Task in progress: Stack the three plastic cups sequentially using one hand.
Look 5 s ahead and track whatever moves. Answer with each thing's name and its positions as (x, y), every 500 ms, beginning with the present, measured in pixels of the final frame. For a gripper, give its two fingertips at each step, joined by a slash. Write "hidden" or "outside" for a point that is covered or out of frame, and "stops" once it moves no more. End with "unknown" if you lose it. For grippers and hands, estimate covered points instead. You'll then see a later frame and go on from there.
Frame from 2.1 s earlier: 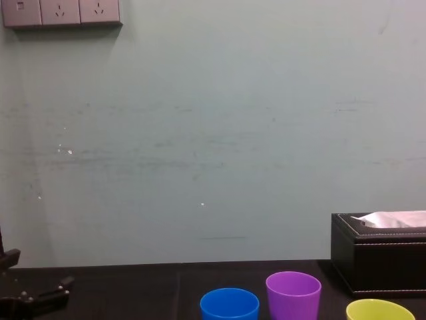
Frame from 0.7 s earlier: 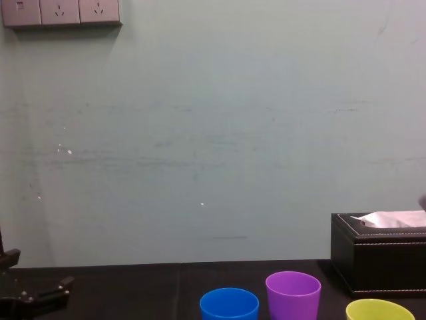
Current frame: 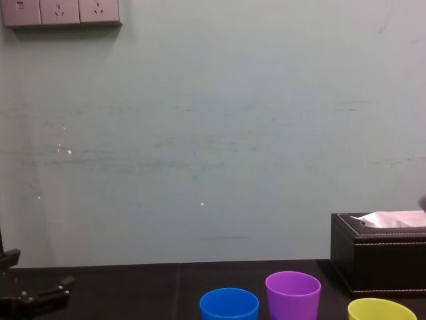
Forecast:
yellow plastic cup: (381, 313) (380, 310) (346, 276) (313, 243) (264, 232) (237, 249) (228, 258) (228, 262) (229, 267) (228, 281) (228, 296)
right gripper: outside outside outside (274, 249)/(298, 237) (237, 250)/(261, 238) (211, 269)/(235, 256) (203, 279)/(228, 265) (203, 283)/(229, 268) (204, 286)/(231, 270) (201, 290)/(237, 270) (198, 295)/(242, 270)

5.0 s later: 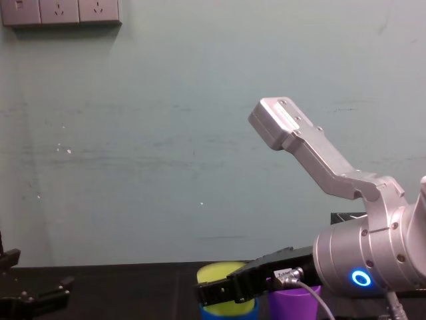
right gripper: (198, 295)/(242, 270) (197, 293)/(245, 265) (235, 294)/(281, 269) (284, 297)/(326, 275) (293, 319)/(335, 313) (281, 319)/(326, 316) (272, 319)/(319, 312) (270, 319)/(311, 314) (268, 319)/(303, 316) (268, 319)/(296, 318) (270, 319)/(292, 319)

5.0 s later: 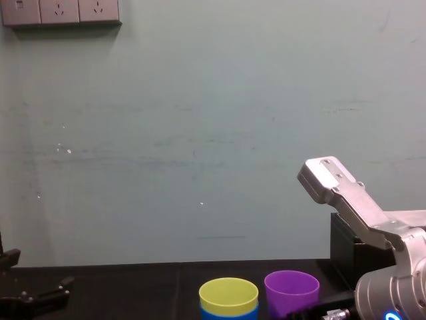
purple plastic cup: (292, 297) (293, 296) (296, 278) (288, 234) (263, 221) (242, 235) (233, 245) (231, 249) (229, 254) (228, 260) (228, 267)
right gripper: (270, 319)/(292, 319) (270, 319)/(293, 318) (273, 299)/(295, 287) (263, 253)/(285, 242) (235, 240)/(259, 230) (214, 254)/(238, 243) (207, 265)/(231, 253) (206, 269)/(230, 257) (205, 273)/(229, 261) (204, 280)/(228, 266) (204, 287)/(228, 273)

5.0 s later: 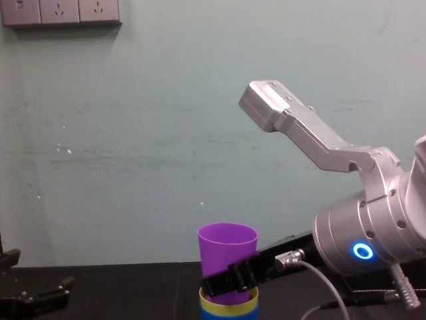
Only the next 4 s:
purple plastic cup: (228, 267) (229, 289) (229, 295) stops
right gripper: (204, 287)/(228, 273) (200, 288)/(233, 269) (200, 287)/(236, 267) (234, 233)/(274, 227) (296, 261)/(359, 243) (304, 277)/(365, 259) stops

